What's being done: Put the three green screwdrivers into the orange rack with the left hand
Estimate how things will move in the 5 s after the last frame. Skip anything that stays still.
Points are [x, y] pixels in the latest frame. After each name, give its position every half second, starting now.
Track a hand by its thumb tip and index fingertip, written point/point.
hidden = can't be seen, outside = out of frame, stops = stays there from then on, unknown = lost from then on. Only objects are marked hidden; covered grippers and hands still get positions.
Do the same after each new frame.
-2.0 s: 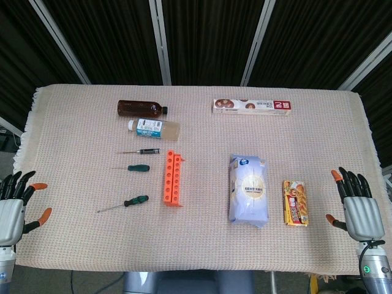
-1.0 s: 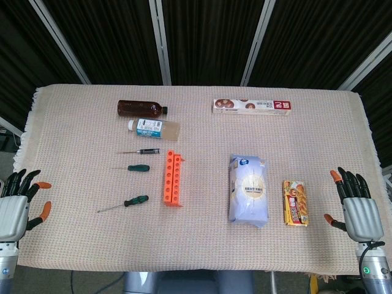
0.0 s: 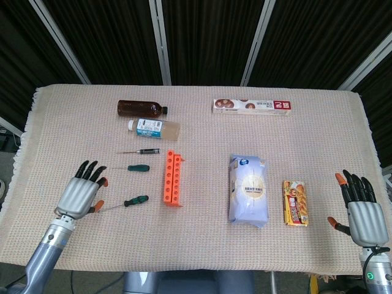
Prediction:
green and black screwdriver: [125, 204] [125, 204] [125, 204] [125, 206] [125, 206] [124, 206] [124, 206] [124, 205] [129, 200] [137, 193] [148, 186]
left robot hand: [102, 202]/[107, 185] [125, 206]/[130, 190] [137, 209]/[142, 193] [136, 212]/[141, 197] [137, 210]/[141, 196] [138, 210]/[143, 197] [137, 211]/[142, 199] [138, 210]/[142, 199] [140, 203]/[143, 192] [143, 195]/[146, 183] [147, 188]/[149, 174]
right robot hand: [328, 218]/[336, 174] [330, 220]/[339, 176] [333, 221]/[342, 177] [334, 222]/[344, 178] [334, 222]/[344, 179] [334, 223]/[344, 179] [334, 223]/[344, 180] [334, 224]/[344, 180] [332, 224]/[342, 180] stops

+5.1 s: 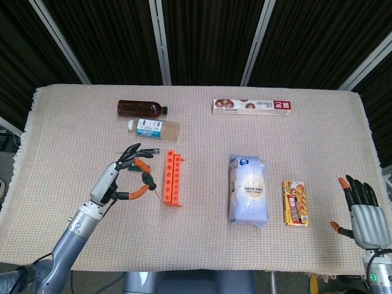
green and black screwdriver: [151, 184] [159, 183] [160, 184] [164, 186] [166, 186] [166, 190] [166, 194] [166, 196] stops
left robot hand: [148, 186]/[149, 172] [156, 184]/[159, 171] [159, 186]/[162, 173] [161, 187]/[164, 175] [164, 187]/[166, 175] [163, 192]/[165, 179] [163, 195]/[165, 184] [164, 200]/[165, 188] [164, 201]/[165, 189] [163, 202]/[165, 190] [161, 198]/[165, 185]

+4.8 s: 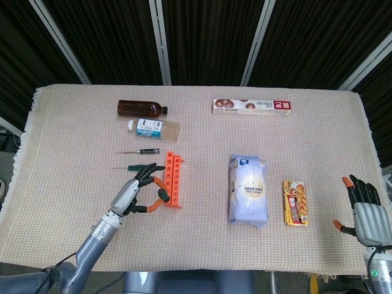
small green screwdriver: [132, 168] [132, 168] [132, 168] [132, 168] [132, 168] [132, 168] [131, 168] [130, 168] [131, 168] [138, 167] [148, 167]
left robot hand: [162, 200]/[165, 189] [158, 196]/[164, 179] [137, 171]/[141, 167] [133, 168]/[138, 158] [134, 167]/[139, 155] [142, 171]/[146, 161] [143, 173]/[147, 164] [142, 174]/[147, 165] [142, 174]/[146, 165] [145, 171]/[147, 162] [147, 168]/[149, 158]

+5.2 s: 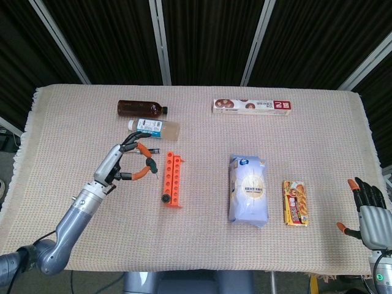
small green screwdriver: [153, 168] [159, 167] [162, 165] [164, 167] [166, 170] [167, 172] stops
left robot hand: [149, 167]/[151, 157] [155, 166]/[156, 156] [159, 164]/[160, 154] [162, 166]/[163, 156] [163, 169]/[164, 159] [165, 171]/[166, 162] [165, 173]/[166, 163] [165, 175]/[166, 165] [162, 170]/[168, 150] [145, 157]/[153, 145] [132, 148]/[136, 139]

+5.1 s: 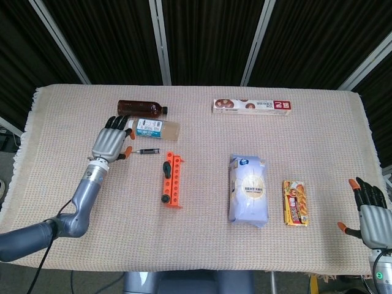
slim dark precision screwdriver: [140, 151] [140, 151] [140, 151] [140, 151] [140, 151] [140, 152] [140, 157] [143, 173] stops
left robot hand: [130, 147]/[134, 138] [139, 153]/[142, 143] [147, 157]/[149, 148] [148, 156]/[149, 149] [151, 159]/[152, 153] [151, 164]/[153, 159] [151, 168]/[153, 163] [148, 173]/[150, 167] [149, 171]/[152, 161] [154, 172]/[157, 161] [153, 179]/[157, 169]
right robot hand: [339, 223]/[350, 179] [341, 224]/[353, 180] [344, 224]/[357, 181] [344, 224]/[357, 181] [344, 225]/[357, 182] [344, 226]/[358, 183] [345, 226]/[359, 183] [345, 226]/[359, 183] [346, 227]/[360, 184] stops

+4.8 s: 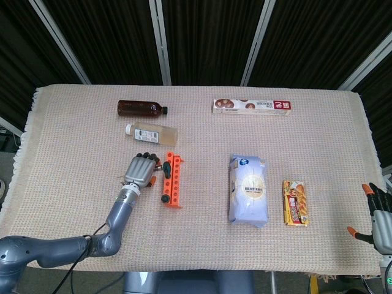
slim dark precision screwdriver: [142, 172] [139, 174] [139, 174] [139, 174] [139, 174] [136, 173] [123, 170] stops
left robot hand: [155, 177]/[159, 167] [150, 183]/[154, 173] [153, 176]/[156, 168] [153, 177]/[157, 169] [152, 178]/[156, 169] [147, 179]/[152, 171] [135, 177]/[140, 169] [139, 180]/[144, 171] stops

